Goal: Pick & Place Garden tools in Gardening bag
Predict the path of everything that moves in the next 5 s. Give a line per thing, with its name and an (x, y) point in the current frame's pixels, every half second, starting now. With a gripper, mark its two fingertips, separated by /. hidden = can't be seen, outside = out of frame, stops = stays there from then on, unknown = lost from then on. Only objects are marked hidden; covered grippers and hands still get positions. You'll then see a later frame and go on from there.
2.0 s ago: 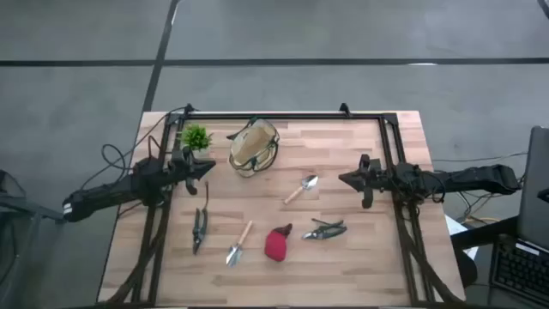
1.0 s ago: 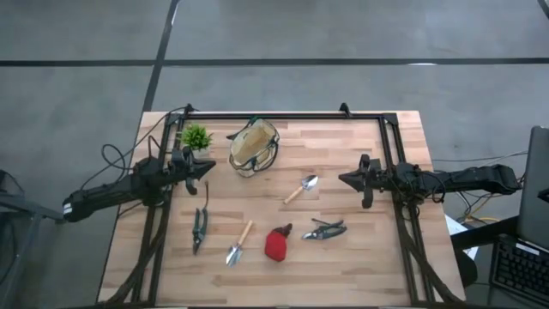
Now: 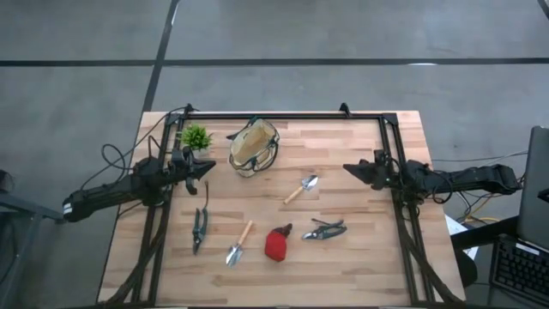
red spray bottle: (277, 243) (277, 243) (277, 243) (277, 243) (277, 243) (277, 243) (275, 245) (271, 227) (259, 193) (250, 155) (251, 135)
robot's right gripper: (342, 166)/(342, 166) (337, 177)/(337, 177) (300, 207)/(300, 207) (274, 233)/(273, 223) (277, 246)/(274, 234) (279, 250)/(276, 240) (278, 244)/(278, 243) (272, 225)/(272, 225) (263, 198)/(263, 198) (250, 152)/(250, 152) (256, 133)/(256, 133)

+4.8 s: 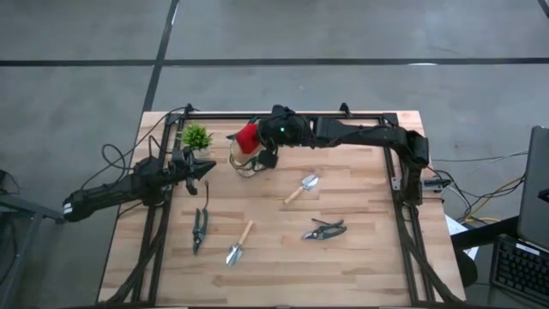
red spray bottle: (251, 136) (251, 135) (249, 138) (252, 147) stops
robot's right gripper: (255, 136)/(255, 136) (253, 137)/(253, 136) (251, 138)/(251, 138) (252, 140)/(254, 132) (260, 158)/(263, 149) (289, 201)/(290, 192) (307, 221)/(309, 212) (313, 225)/(315, 218) (315, 225)/(316, 219) (314, 220)/(314, 219) (306, 220)/(306, 219)

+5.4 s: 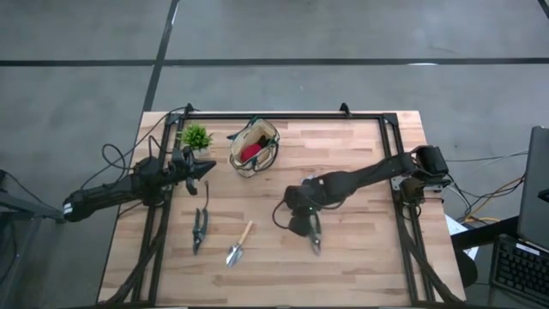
dark green pruning shears: (314, 233) (287, 219) (269, 208) (265, 202) (261, 197) (261, 197) (261, 197) (261, 197) (261, 197) (263, 197) (249, 195)
robot's right gripper: (292, 215)/(292, 215) (273, 203)/(273, 203) (259, 182)/(259, 182) (249, 150)/(249, 150) (255, 173)/(255, 173) (255, 204)/(260, 195) (255, 202)/(260, 193) (252, 197)/(258, 189) (255, 193)/(258, 190) (256, 194)/(256, 194) (250, 193)/(250, 193)

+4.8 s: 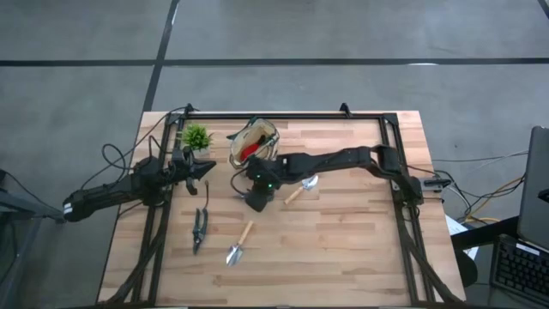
dark green pruning shears: (256, 195) (238, 196) (253, 186) (242, 178) (238, 163) (231, 165) (234, 154) (233, 150) (232, 149) (232, 148) (238, 139)
robot's right gripper: (252, 193)/(252, 193) (243, 188)/(243, 188) (236, 167)/(236, 167) (232, 158)/(232, 158) (231, 145)/(231, 145) (230, 138)/(230, 138) (232, 125)/(232, 125) (226, 123)/(227, 123) (227, 118)/(227, 118) (229, 113)/(229, 113) (227, 106)/(227, 106)

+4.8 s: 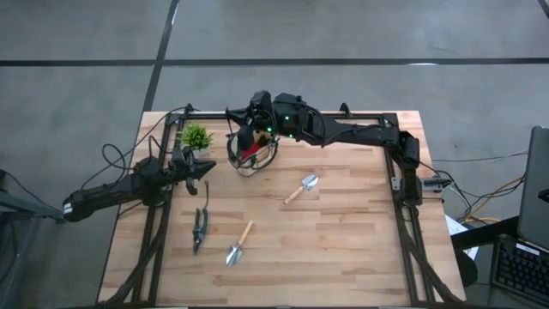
dark green pruning shears: (232, 147) (247, 126) (261, 106) (273, 98) (274, 100) (267, 109) (268, 115) (272, 118) stops
robot's right gripper: (228, 112)/(228, 112) (234, 91)/(234, 91) (258, 71)/(258, 71) (274, 61)/(274, 61) (276, 69)/(276, 69) (262, 85)/(262, 85) (267, 92)/(267, 92) (273, 87)/(273, 87) (273, 87)/(273, 87) (271, 94)/(271, 94) (269, 109)/(269, 109)

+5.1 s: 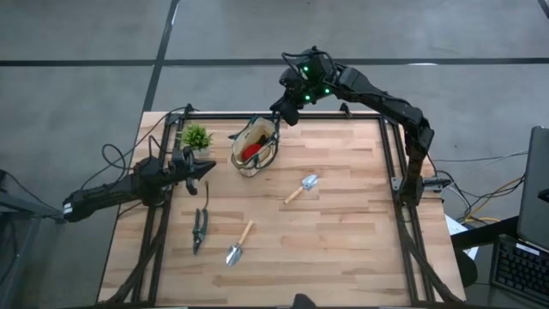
dark green pruning shears: (276, 119) (276, 119) (276, 120) (276, 122) (277, 126) (278, 130) (278, 133) stops
robot's left gripper: (216, 164)/(216, 164) (216, 164)/(216, 164) (216, 164)/(216, 164) (216, 164)/(216, 164) (216, 164)/(216, 164) (216, 164)/(216, 164) (216, 164)/(216, 164) (216, 164)/(216, 164) (216, 164)/(216, 164) (209, 149)/(209, 149) (211, 146)/(210, 146)
robot's right gripper: (271, 109)/(271, 109) (281, 103)/(281, 103) (287, 111)/(287, 111) (282, 112)/(282, 111) (279, 113)/(279, 113) (283, 106)/(283, 106) (278, 112)/(278, 112) (264, 111)/(264, 110) (261, 130)/(261, 130) (264, 146)/(264, 146) (286, 156)/(286, 156)

